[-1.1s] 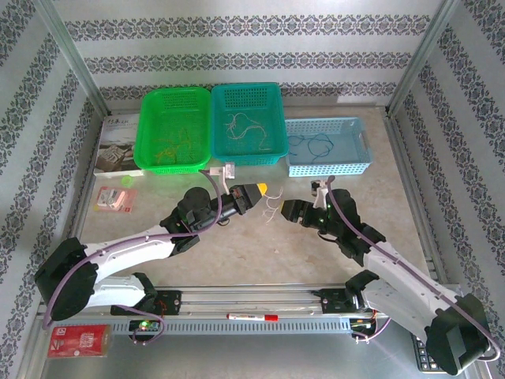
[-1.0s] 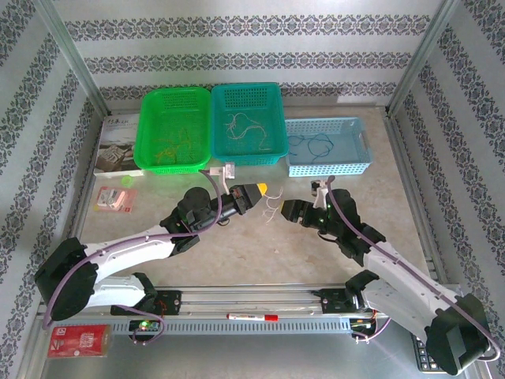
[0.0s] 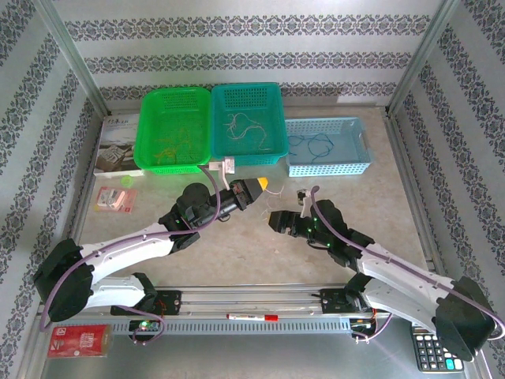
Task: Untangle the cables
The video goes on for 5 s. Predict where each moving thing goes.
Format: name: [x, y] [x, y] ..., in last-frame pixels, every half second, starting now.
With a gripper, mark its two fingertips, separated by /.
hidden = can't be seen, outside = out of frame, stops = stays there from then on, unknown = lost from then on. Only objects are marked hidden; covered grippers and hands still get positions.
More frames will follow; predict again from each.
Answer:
thin white cable: [271, 202] [272, 201] [272, 201] [270, 194] [268, 186] [268, 169] [255, 131] [246, 108] [246, 107] [240, 113] [238, 128]
robot's left gripper: [266, 180]/[266, 180] [266, 179]/[266, 179] [265, 179]/[265, 179] [250, 150]/[251, 150] [251, 147]/[251, 147] [249, 119]/[250, 119] [245, 79]/[245, 79] [228, 31]/[228, 30] [223, 3]/[223, 3] [233, 14]/[233, 14] [235, 97]/[243, 94]
robot's right gripper: [269, 216]/[282, 217] [267, 213]/[279, 214] [273, 212]/[273, 212] [287, 221]/[287, 221] [287, 220]/[287, 220] [287, 220]/[288, 220] [288, 214]/[296, 216] [291, 211]/[302, 215] [298, 210]/[310, 214] [302, 211]/[314, 215] [302, 212]/[314, 217]

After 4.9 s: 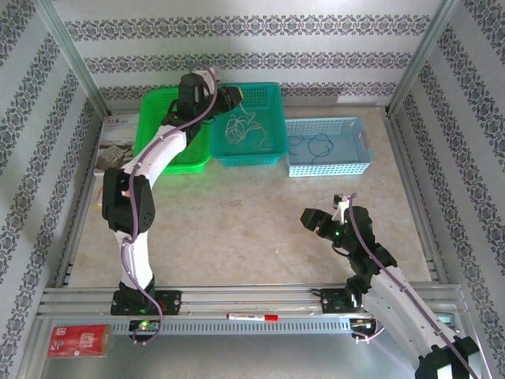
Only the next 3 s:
robot's left gripper: [237, 93]/[240, 92] [225, 82]/[245, 79] [185, 152]/[209, 153] [136, 174]/[167, 170] [141, 184]/[170, 182] [151, 185]/[178, 186] [150, 173]/[177, 174]
robot's right gripper: [302, 212]/[313, 217] [304, 205]/[317, 209] [308, 189]/[331, 193] [326, 177]/[356, 180] [331, 186]/[360, 187] [329, 180]/[357, 181] [328, 168]/[354, 169]

